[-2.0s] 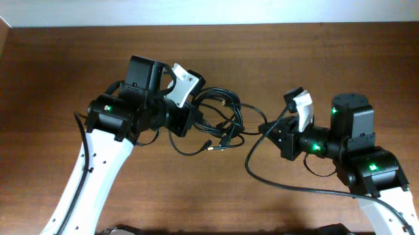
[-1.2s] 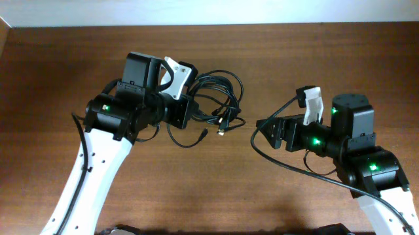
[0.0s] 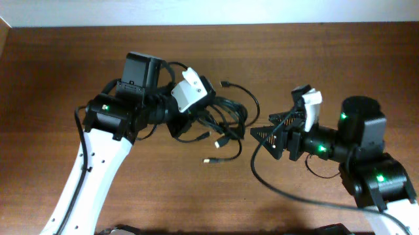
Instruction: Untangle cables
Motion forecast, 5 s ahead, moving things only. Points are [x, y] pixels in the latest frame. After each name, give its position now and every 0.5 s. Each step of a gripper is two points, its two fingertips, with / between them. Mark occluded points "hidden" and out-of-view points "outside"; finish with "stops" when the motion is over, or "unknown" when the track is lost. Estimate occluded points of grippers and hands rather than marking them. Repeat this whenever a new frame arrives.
black cable bundle: [224, 119] [226, 132] [229, 136] [238, 145] [242, 146] [249, 151] [255, 156] [256, 153] [253, 147] [250, 141] [253, 145]
robot's left gripper: [207, 110]/[208, 113] [217, 127]/[217, 129] [208, 125]/[209, 127] [226, 136]/[227, 138] [229, 133]/[230, 135] [234, 134]/[235, 136] [244, 149]/[244, 152] [234, 150]/[234, 153] [230, 146]/[230, 148] [228, 134]/[229, 136] [232, 136]/[233, 138]
robot's right gripper: [253, 131]/[269, 118] [259, 133]/[269, 122] [259, 134]/[268, 123] [258, 137]/[267, 127] [258, 139]/[266, 128] [262, 134]/[262, 134] [264, 122]/[265, 122] [264, 120]/[272, 113] [263, 128]/[273, 119] [264, 135]/[274, 126] [265, 134]/[275, 125]

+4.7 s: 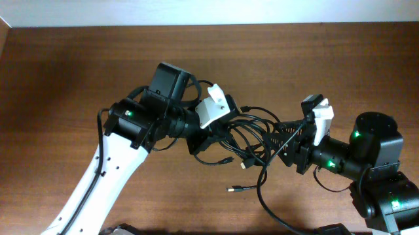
black cable bundle: [249, 139] [254, 148] [260, 157] [260, 162] [254, 172] [255, 162] [260, 144] [254, 117] [257, 117] [270, 118] [272, 120]
robot's left gripper: [231, 134]/[231, 136] [232, 137]/[233, 139] [243, 149]/[243, 151] [242, 157]/[243, 159] [232, 163]/[233, 165] [230, 161]/[230, 163] [245, 130]/[246, 133] [234, 115]/[235, 117] [237, 118]/[239, 119] [250, 119]/[251, 120] [247, 113]/[249, 114]
robot's right gripper: [264, 135]/[274, 126] [265, 132]/[275, 122] [265, 126]/[279, 116] [266, 114]/[281, 104] [271, 108]/[289, 98] [269, 118]/[286, 107] [271, 142]/[290, 129] [271, 143]/[291, 130] [272, 143]/[293, 130] [273, 144]/[292, 133] [269, 148]/[285, 135]

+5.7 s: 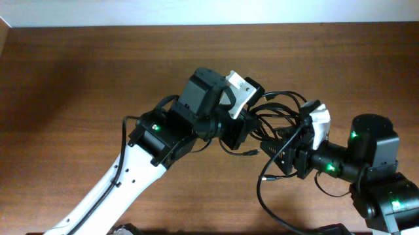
black cable bundle: [275, 121] [274, 127] [275, 130] [278, 119] [281, 102] [281, 100] [279, 102] [278, 103] [270, 103] [258, 101] [245, 99]
robot's left gripper: [258, 122]/[260, 123] [256, 122]/[261, 126] [220, 106]/[248, 127] [219, 110]/[245, 135] [231, 109]/[254, 136] [237, 104]/[263, 117] [243, 104]/[266, 109] [263, 108]/[263, 108] [246, 103]/[247, 103] [226, 97]/[226, 96] [224, 100]/[225, 100]
robot's right gripper: [262, 144]/[276, 132] [270, 135]/[270, 134] [275, 131]/[275, 131] [277, 120]/[278, 120] [278, 105]/[278, 105] [275, 103]/[275, 103] [273, 102]/[273, 102] [272, 104]/[272, 104] [265, 104]/[273, 105] [266, 108]/[278, 109] [271, 107]/[286, 108]

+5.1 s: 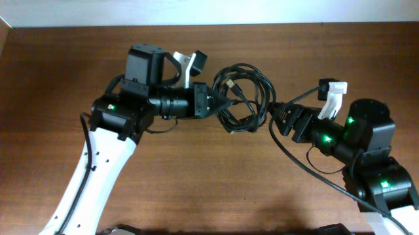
black cable bundle: [243, 99] [240, 94] [249, 97] [264, 116] [238, 134] [230, 130] [230, 114] [245, 112] [260, 111] [266, 112] [270, 115]
robot's left gripper: [228, 103]/[228, 102] [225, 99]/[225, 99] [232, 104]/[233, 104] [247, 120]/[248, 120] [222, 134]/[223, 135] [212, 127]/[213, 127] [210, 112]/[211, 113] [230, 108]/[231, 108] [240, 108]/[241, 109] [242, 107]/[243, 107] [251, 111]/[252, 112]
robot's right gripper: [270, 106]/[285, 108] [269, 109]/[284, 111] [268, 109]/[284, 111] [273, 105]/[290, 107] [278, 103]/[296, 106] [272, 110]/[290, 112] [253, 133]/[264, 124] [256, 132]/[271, 125] [257, 132]/[270, 128] [263, 130]/[265, 130] [262, 129]/[266, 128]

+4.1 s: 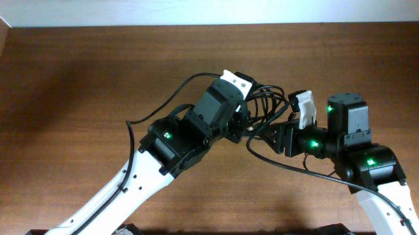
black cable bundle: [263, 110] [267, 113] [271, 115] [263, 111] [248, 104] [239, 99] [232, 100] [214, 104] [221, 113] [228, 118] [234, 123]
robot's left gripper: [240, 108]/[241, 108] [242, 107]/[243, 108] [251, 112]/[252, 112] [242, 111]/[243, 112] [227, 106]/[228, 106] [210, 119]/[211, 118] [202, 117]/[202, 117] [194, 110]/[195, 109] [199, 109]/[199, 110] [212, 103]/[213, 103] [216, 108]/[216, 109]
robot's right gripper: [259, 131]/[269, 129] [263, 130]/[265, 130] [263, 129]/[265, 128] [262, 128]/[262, 128] [263, 128]/[263, 128] [262, 126]/[262, 126] [265, 122]/[269, 123] [262, 121]/[275, 122] [263, 124]/[278, 115] [263, 141]/[276, 127] [265, 137]/[278, 121]

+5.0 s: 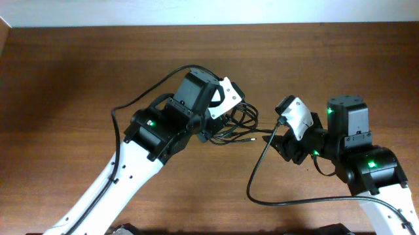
black cable bundle: [234, 123] [232, 119] [230, 116] [228, 113] [225, 110] [221, 108] [233, 124] [236, 149] [245, 161] [250, 157] [252, 150]
robot's left gripper: [216, 108]/[216, 109] [230, 107]/[231, 108] [212, 101]/[213, 101] [202, 99]/[203, 100] [201, 99]/[201, 100] [190, 95]/[191, 96] [214, 109]/[214, 110] [226, 129]/[226, 130] [242, 141]/[242, 142] [249, 123]/[249, 124] [246, 110]/[248, 129]
robot's right gripper: [265, 137]/[278, 121] [266, 131]/[267, 131] [264, 135]/[264, 135] [264, 126]/[264, 126] [267, 124]/[267, 124] [264, 128]/[274, 119] [260, 131]/[278, 116] [252, 145]/[269, 116] [251, 147]/[267, 115] [253, 150]/[265, 126] [259, 138]/[260, 137]

